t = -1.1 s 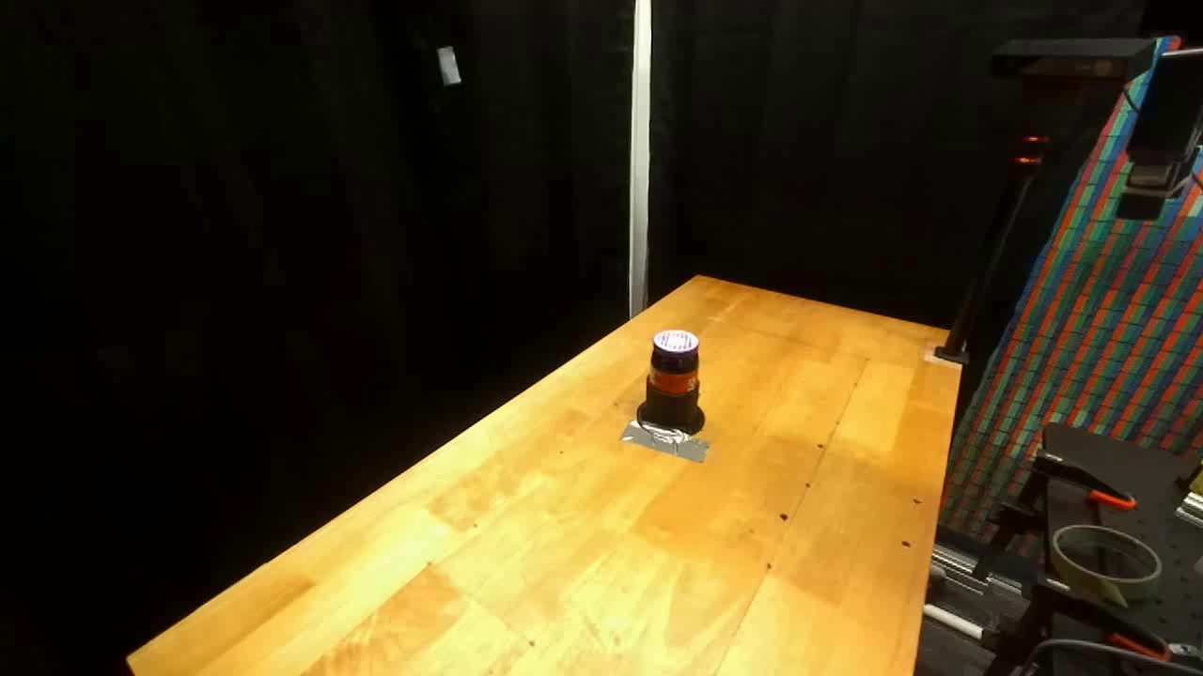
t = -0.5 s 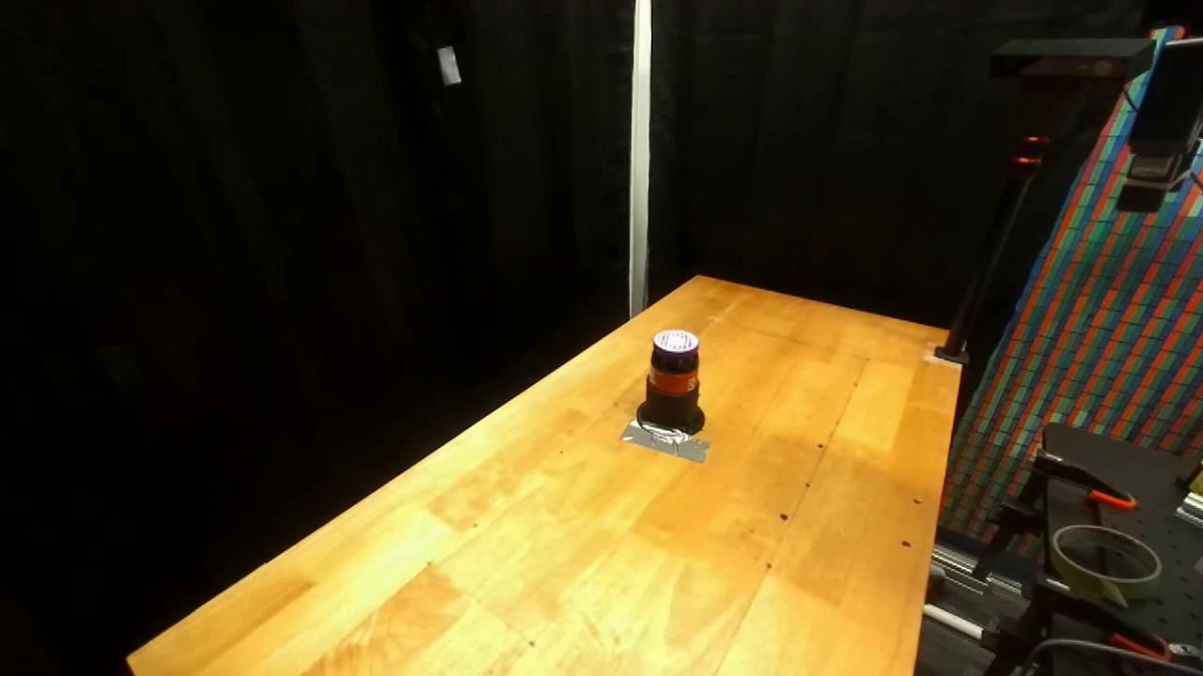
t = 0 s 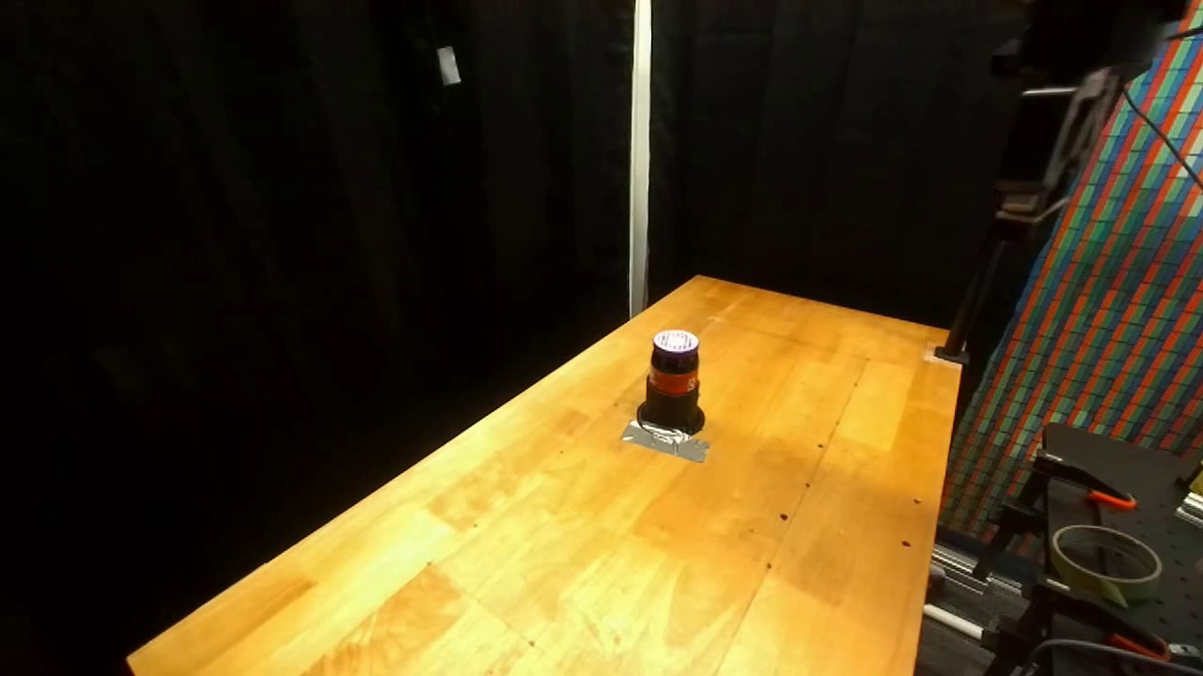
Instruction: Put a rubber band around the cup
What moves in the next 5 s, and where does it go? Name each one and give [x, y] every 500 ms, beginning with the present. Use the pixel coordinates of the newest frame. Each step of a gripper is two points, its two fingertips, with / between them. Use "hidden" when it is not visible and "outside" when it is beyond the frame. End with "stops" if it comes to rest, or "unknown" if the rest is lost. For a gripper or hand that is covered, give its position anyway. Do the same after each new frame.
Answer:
thin rubber band: [1034, 212] [825, 256] [719, 287] [676, 303] [670, 317] [663, 331] [667, 340] [680, 343] [691, 347] [688, 355] [685, 363]
gripper: [1041, 212]/[1012, 237] [824, 256]/[785, 281] [733, 289]/[691, 309] [692, 305]/[649, 324] [685, 320]/[643, 339] [682, 338]/[640, 357] [692, 350]/[649, 367] [707, 347]/[661, 358] [718, 358]/[673, 366] [734, 387]/[692, 400] [722, 381]/[679, 392]

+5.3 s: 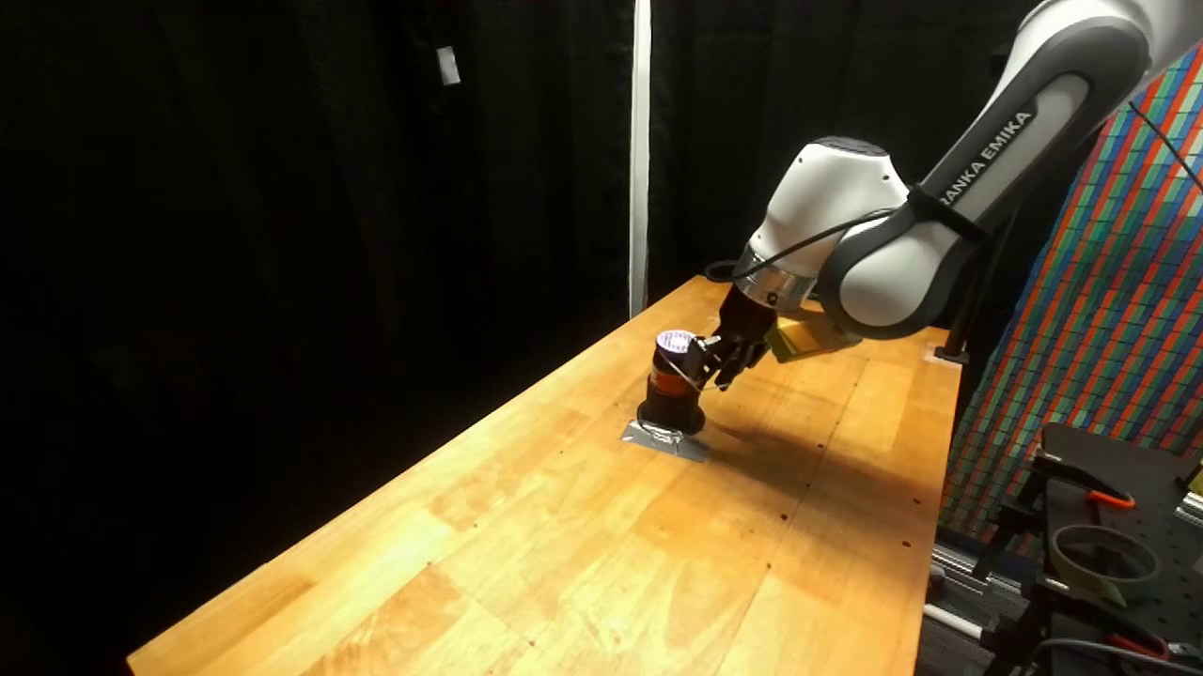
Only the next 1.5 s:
gripper: [719, 387]/[691, 395] [705, 379]/[703, 379] [707, 361]/[704, 361] [707, 354]/[704, 353]

